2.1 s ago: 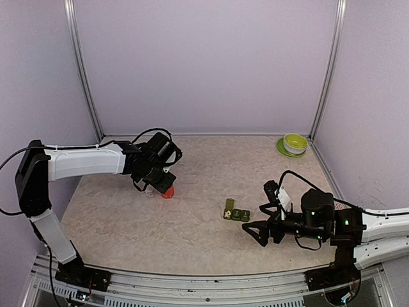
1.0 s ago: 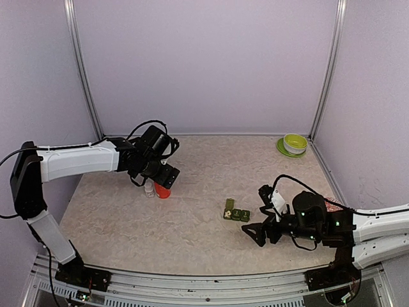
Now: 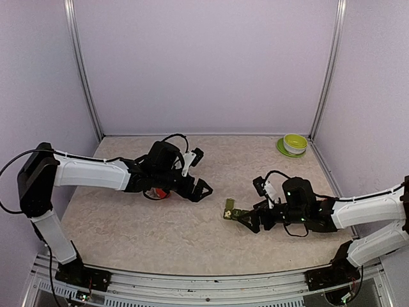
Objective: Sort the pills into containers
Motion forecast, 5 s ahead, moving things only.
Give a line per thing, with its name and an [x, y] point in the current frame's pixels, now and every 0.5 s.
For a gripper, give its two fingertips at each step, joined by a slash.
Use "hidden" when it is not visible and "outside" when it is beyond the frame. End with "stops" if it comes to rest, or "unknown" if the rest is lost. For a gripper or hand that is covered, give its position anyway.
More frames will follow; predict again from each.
green pill organizer: [235, 212] [235, 212] [235, 212] [235, 212] [233, 214] [231, 217] [228, 219] [223, 221] [221, 222] [222, 221] [224, 219]
robot's left gripper: [193, 181]/[211, 192] [198, 189]/[214, 199] [200, 196]/[215, 204] [202, 199]/[216, 204] [203, 199]/[216, 204] [204, 200]/[216, 204] [204, 201]/[215, 204] [209, 203]/[217, 205] [215, 208]/[220, 212] [217, 209]/[220, 215] [220, 209]/[219, 216]
robot's right gripper: [238, 219]/[254, 208] [236, 220]/[250, 206] [237, 221]/[247, 206] [238, 225]/[247, 210] [236, 223]/[242, 212] [233, 229]/[237, 219] [230, 230]/[233, 220] [226, 231]/[228, 220] [225, 232]/[227, 221] [224, 232]/[227, 222] [227, 229]/[229, 219]

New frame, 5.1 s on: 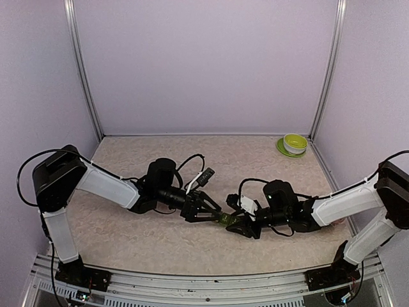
green pill organizer: [224, 219] [227, 216] [227, 216] [227, 217] [227, 217] [228, 216] [229, 215] [229, 215] [229, 215] [229, 215] [222, 210]
robot's left gripper: [220, 210]/[219, 218] [222, 210]/[220, 218] [214, 198]/[219, 203] [210, 205]/[218, 205] [212, 214]/[219, 211] [216, 215]/[221, 213] [218, 215]/[221, 213] [219, 216]/[221, 214] [219, 216]/[222, 213] [216, 209]/[221, 205] [201, 195]/[205, 193]
robot's right gripper: [228, 228]/[231, 218] [230, 224]/[233, 214] [231, 224]/[234, 213] [230, 227]/[233, 216] [230, 226]/[233, 215] [231, 226]/[234, 215] [231, 225]/[234, 214] [231, 225]/[234, 214] [231, 224]/[234, 213] [231, 224]/[234, 213] [227, 220]/[230, 209]

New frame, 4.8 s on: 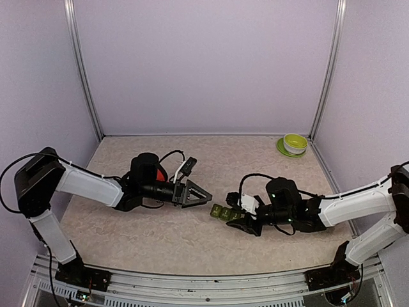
green pill organizer: [224, 214] [218, 201] [215, 191] [216, 183] [225, 182] stops
robot's left gripper: [206, 201]/[211, 198] [188, 186]/[193, 186] [177, 184]/[183, 188] [171, 183]/[177, 187] [168, 184]/[176, 186] [168, 185]/[177, 186] [167, 183]/[176, 185] [163, 182]/[175, 185] [144, 174]/[163, 177] [118, 162]/[140, 160] [117, 163]/[139, 160]
robot's right gripper: [228, 222]/[231, 212] [222, 209]/[226, 199] [220, 198]/[223, 190] [220, 190]/[226, 184] [227, 189]/[235, 185] [217, 195]/[231, 188] [221, 194]/[239, 185] [238, 186]/[259, 177] [263, 174]/[286, 167] [287, 164]/[312, 160] [292, 167]/[317, 162]

